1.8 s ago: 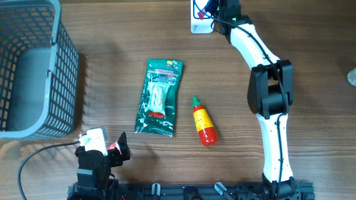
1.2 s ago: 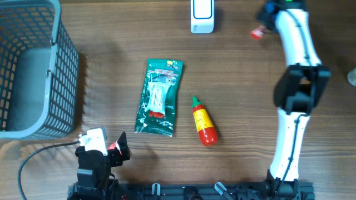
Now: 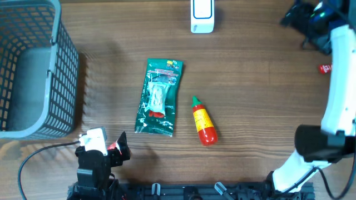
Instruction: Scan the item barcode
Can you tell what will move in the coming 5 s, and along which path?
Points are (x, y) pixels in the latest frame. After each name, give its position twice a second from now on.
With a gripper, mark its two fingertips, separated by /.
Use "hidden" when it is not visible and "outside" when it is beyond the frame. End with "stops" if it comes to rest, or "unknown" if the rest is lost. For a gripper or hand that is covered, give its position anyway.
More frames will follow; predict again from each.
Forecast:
red sauce bottle with yellow label and green cap: (204, 122) (204, 122) (201, 122) (194, 112) (190, 82) (201, 70) (214, 63) hidden hidden hidden (210, 80)
robot's right gripper: (284, 25)/(314, 43) (204, 94)/(235, 94) (186, 132)/(210, 126) (189, 130)/(202, 128) (182, 89)/(194, 87) (197, 78)/(212, 76) (204, 77)/(218, 77) (199, 72)/(212, 71) (198, 74)/(216, 70) (196, 68)/(223, 63) (203, 74)/(233, 68)

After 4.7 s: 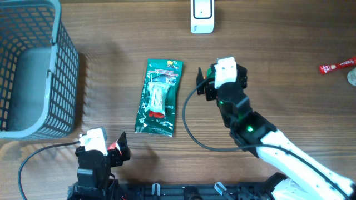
red sauce bottle with yellow label and green cap: (211, 79) (210, 81) (210, 83) (210, 83) (209, 84) (205, 86) (201, 89) stops
robot's right gripper: (201, 69)/(231, 63) (205, 78)/(234, 77) (200, 67)/(232, 66) (195, 70)/(221, 67) (201, 76)/(216, 73) (201, 78)/(210, 73) (197, 82)/(211, 64) (202, 49)/(233, 59) (197, 69)/(221, 86) (193, 72)/(214, 89) (197, 82)/(211, 87)

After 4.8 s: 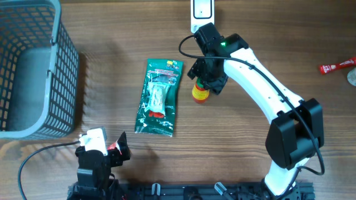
red sauce bottle with yellow label and green cap: (201, 89) (202, 91) (202, 91) (204, 93) (198, 80) (198, 74) (198, 74) (198, 74) (197, 74) (199, 75) (199, 80)
robot's right gripper: (194, 79)/(209, 89) (194, 73)/(213, 71) (194, 74)/(215, 83) (200, 86)/(211, 90) (197, 75)/(210, 68) (206, 71)/(226, 62) (192, 59)/(220, 56) (187, 55)/(208, 74) (192, 53)/(201, 79) (195, 63)/(201, 79) (195, 67)/(203, 74)

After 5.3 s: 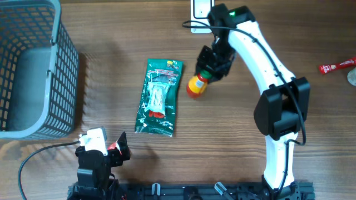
red sauce bottle with yellow label and green cap: (199, 83) (197, 97) (200, 120) (188, 86) (189, 38) (209, 5) (248, 13) (288, 23) (328, 34) (333, 48) (330, 51)
robot's right gripper: (197, 77)/(207, 82) (191, 80)/(201, 85) (206, 125)/(216, 130) (189, 84)/(195, 84) (202, 12)/(213, 10) outside (202, 4)/(212, 4) outside (319, 39)/(331, 41) (308, 45)/(335, 54) (207, 37)/(228, 46)

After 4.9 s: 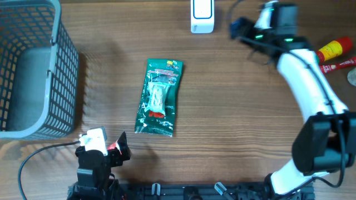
green 3M gloves package: (159, 97) (159, 97) (168, 97) (178, 97) (182, 97) stops
small light teal packet: (157, 98) (157, 98) hidden hidden hidden (184, 100) (187, 102) (168, 111) (155, 108) (155, 109) (174, 113)
robot's right gripper: (223, 31)/(244, 41) (151, 83)/(172, 81) (151, 87)/(167, 81) (175, 96)/(190, 88) (164, 93)/(177, 87) (175, 102)/(188, 100) (184, 103)/(191, 102) (164, 116)/(168, 115) (148, 110)/(150, 111) (151, 113)/(150, 111) (174, 119)/(176, 117)

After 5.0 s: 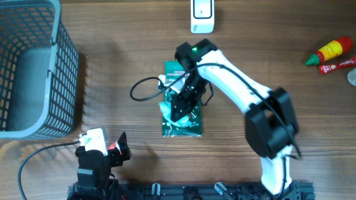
small light teal packet: (174, 113) hidden hidden hidden hidden (301, 40) stops
robot's right gripper: (174, 119)/(176, 117) (186, 47)/(190, 44) (208, 11)/(212, 8) (216, 15)/(220, 13) (274, 25)/(279, 25) (297, 36)/(308, 40) (284, 21)/(306, 34) (231, 22)/(263, 28) (163, 80)/(189, 79) (158, 86)/(181, 88) (166, 95)/(191, 97)

